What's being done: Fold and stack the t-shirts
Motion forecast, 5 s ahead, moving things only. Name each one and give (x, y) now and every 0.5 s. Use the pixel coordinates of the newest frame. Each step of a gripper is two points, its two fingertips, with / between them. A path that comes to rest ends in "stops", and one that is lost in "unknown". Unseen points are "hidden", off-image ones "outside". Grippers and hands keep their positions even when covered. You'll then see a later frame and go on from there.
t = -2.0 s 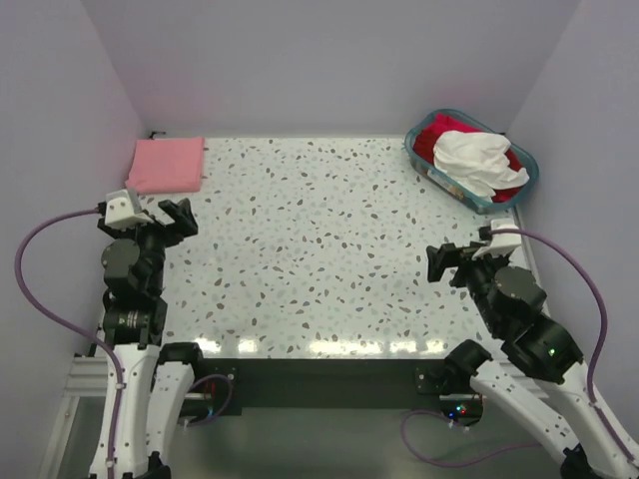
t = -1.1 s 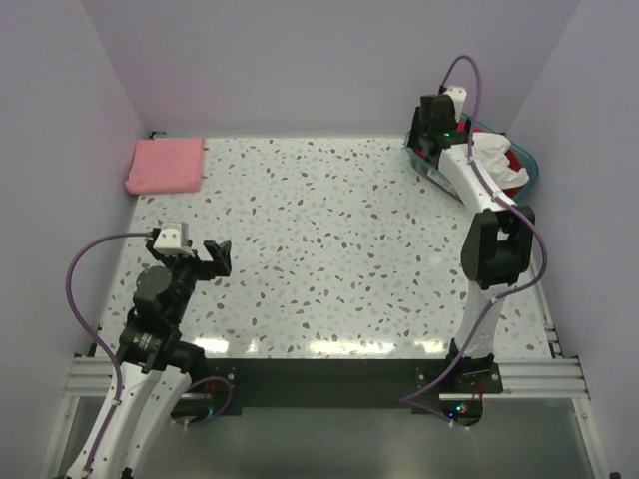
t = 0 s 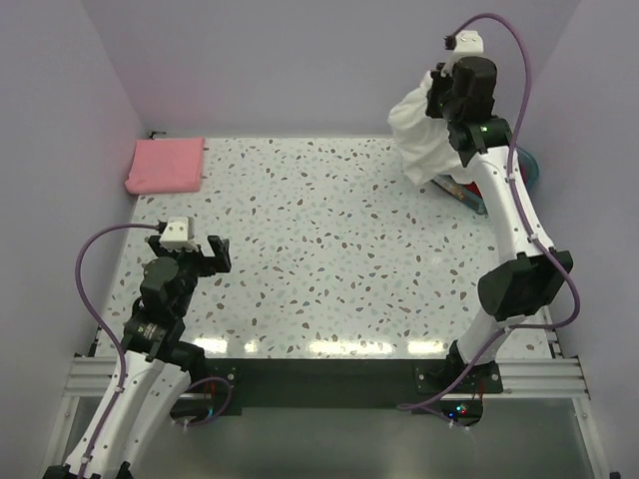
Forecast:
white t-shirt with robot print: (431, 135) (309, 203) (314, 230) (316, 239) (316, 239) (319, 241) (316, 239) (321, 245) stops
robot's left gripper: (190, 239)/(226, 240) (190, 239)/(227, 240) (209, 243)/(243, 241) (216, 244)/(248, 242) (217, 244)/(249, 242) (226, 241)/(257, 241) (221, 209)/(254, 209) (236, 221)/(266, 222) (284, 252)/(310, 262) (264, 245)/(292, 246) (304, 268)/(325, 283)
robot's right gripper: (431, 93)/(432, 93) (356, 148)/(376, 140) (340, 220)/(361, 211) (318, 249)/(337, 239) (347, 257)/(366, 248) (355, 254)/(355, 254) (318, 175)/(319, 175) (365, 234)/(383, 234) (366, 248)/(385, 246) (362, 250)/(381, 247) (373, 249)/(393, 247)

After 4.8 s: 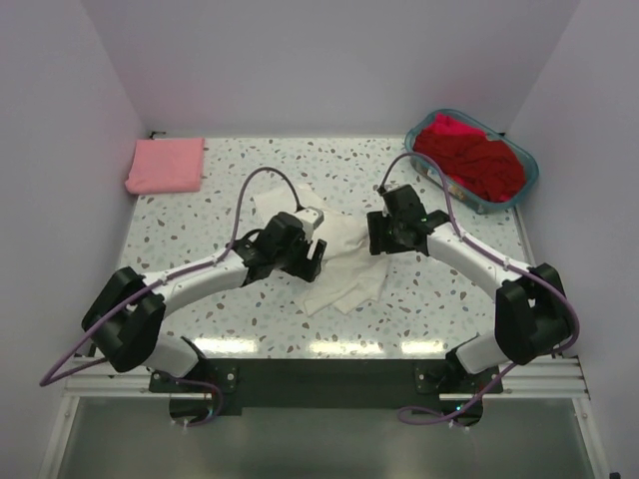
white t-shirt with robot print: (323, 245) (323, 245) (323, 245) (307, 228) (297, 218) (287, 200) (305, 137) (313, 196) (310, 230) (309, 227) (299, 212)
robot's left gripper: (296, 258)/(319, 270) (311, 281)/(329, 297) (334, 277)/(334, 277) (291, 178)/(291, 178) (276, 156)/(276, 156) (262, 132)/(262, 132) (198, 58)/(198, 58) (214, 177)/(214, 177) (213, 249)/(213, 249) (204, 242)/(204, 242) (183, 214)/(201, 203)
robot's right gripper: (371, 250)/(391, 247) (374, 256)/(394, 254) (380, 259)/(399, 258) (368, 238)/(391, 237) (330, 246)/(353, 244) (322, 236)/(322, 236) (370, 105)/(371, 105) (374, 176)/(390, 165) (366, 238)/(386, 232) (371, 232)/(390, 232) (379, 201)/(401, 202)

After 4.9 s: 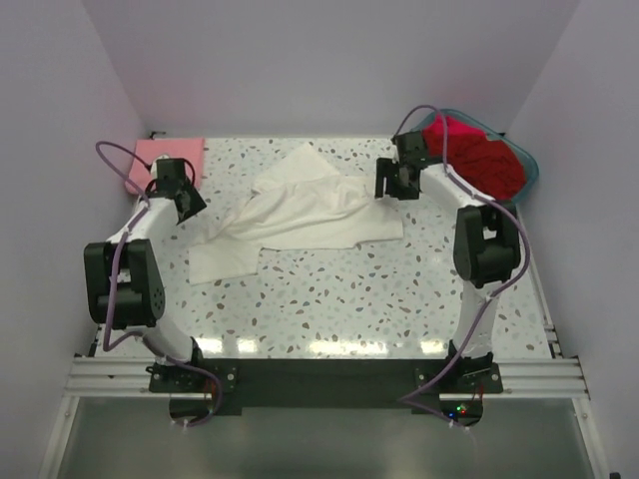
white t-shirt with robot print: (299, 212) (301, 213) (303, 214) (307, 216) (313, 220) stops
robot's left gripper: (185, 215)/(198, 207) (197, 220)/(223, 209) (207, 244)/(233, 237) (200, 246)/(226, 240) (215, 248)/(234, 245) (248, 266)/(258, 265) (215, 262)/(231, 259) (207, 250)/(229, 244) (204, 261)/(227, 254) stops
robot's right gripper: (376, 196)/(398, 198) (394, 228)/(414, 237) (379, 224)/(386, 229) (410, 185)/(420, 187) (390, 223)/(406, 225) (378, 226)/(393, 227) (397, 236)/(414, 237) (407, 242)/(421, 244) (413, 236)/(422, 239) (420, 244)/(428, 246) (415, 240)/(424, 243)

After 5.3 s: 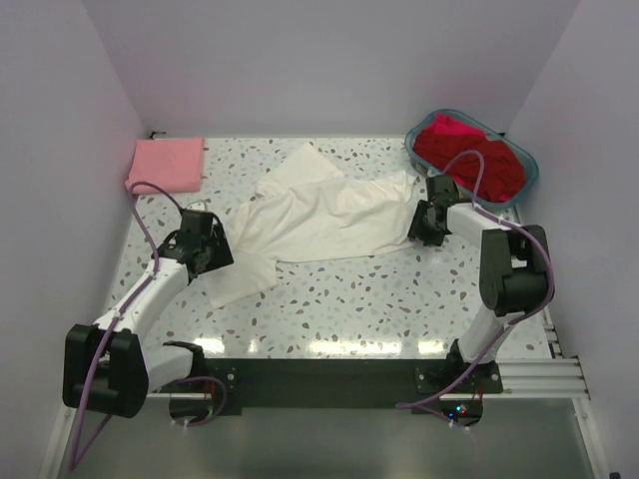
white t-shirt with robot print: (312, 221) (312, 221) (312, 221) (312, 221) (312, 221) (311, 215) (294, 154) (284, 129) (295, 201) (307, 273) (308, 266)
robot's left gripper: (205, 265)/(227, 258) (204, 265)/(227, 259) (201, 269)/(225, 262) (198, 291)/(220, 281) (207, 292)/(218, 285) (213, 267)/(213, 267) (142, 50)/(142, 50) (20, 32)/(20, 32) (91, 41)/(91, 41) (222, 181)/(222, 181) (227, 171)/(227, 171)
robot's right gripper: (411, 239)/(424, 243) (412, 240)/(420, 242) (414, 245)/(414, 245) (410, 249)/(410, 249) (406, 251)/(406, 251) (407, 246)/(407, 246) (444, 77)/(444, 77) (525, 89)/(525, 89) (506, 97)/(506, 97) (420, 193)/(420, 193) (416, 180)/(416, 180)

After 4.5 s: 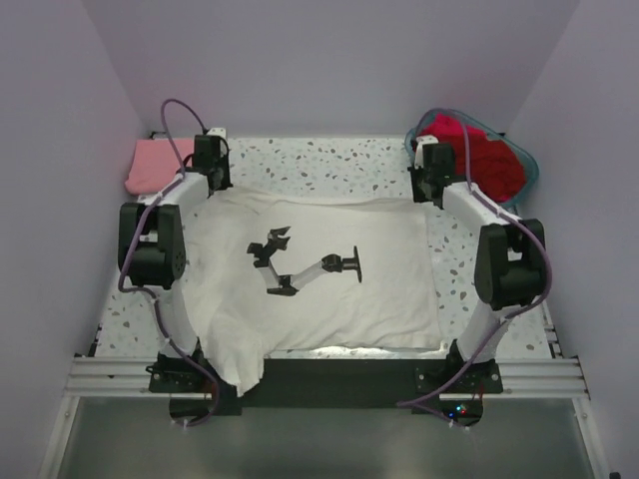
white t-shirt with robot print: (308, 277) (308, 265) (309, 253) (309, 257) (309, 262) (309, 266) stops
robot's left gripper: (222, 181)/(222, 181) (227, 171)/(227, 171) (223, 156)/(223, 156) (221, 174)/(221, 174) (217, 201)/(217, 201) (221, 219)/(221, 219) (219, 217)/(219, 217) (219, 222)/(219, 222) (221, 222)/(221, 222) (224, 206)/(224, 206) (227, 209)/(227, 209)
robot's right gripper: (420, 193)/(420, 193) (416, 180)/(416, 180) (422, 168)/(422, 168) (421, 177)/(421, 177) (426, 190)/(426, 190) (423, 206)/(423, 206) (427, 210)/(427, 210) (427, 216)/(427, 216) (420, 217)/(435, 218) (333, 204)/(345, 197) (267, 231)/(274, 223)

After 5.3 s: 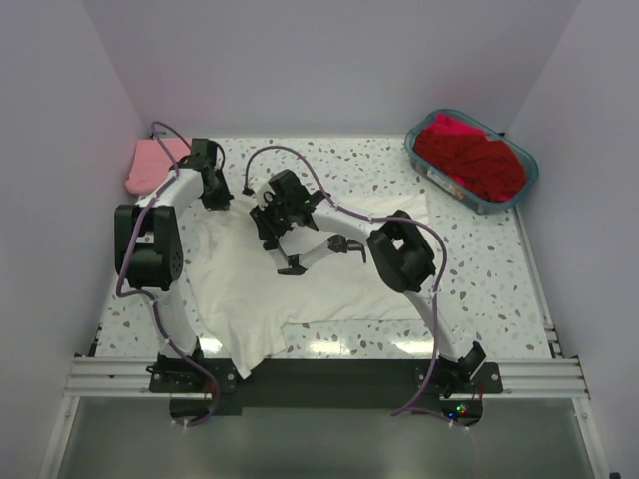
robot's left gripper: (227, 208)/(227, 208) (228, 207)/(228, 207) (228, 207)/(228, 207) (223, 219)/(223, 219) (223, 232)/(223, 232) (223, 243)/(223, 243) (215, 241)/(225, 234) (201, 215)/(212, 206) (203, 203)/(211, 196) (208, 203)/(209, 202) (200, 204)/(203, 202)
robot's right gripper: (260, 237)/(265, 230) (259, 239)/(262, 236) (262, 237)/(262, 237) (267, 241)/(267, 241) (273, 240)/(273, 240) (277, 243)/(277, 243) (280, 244)/(287, 231) (382, 186)/(395, 185) (405, 194)/(413, 196) (414, 199)/(422, 201) (421, 201)/(428, 204)

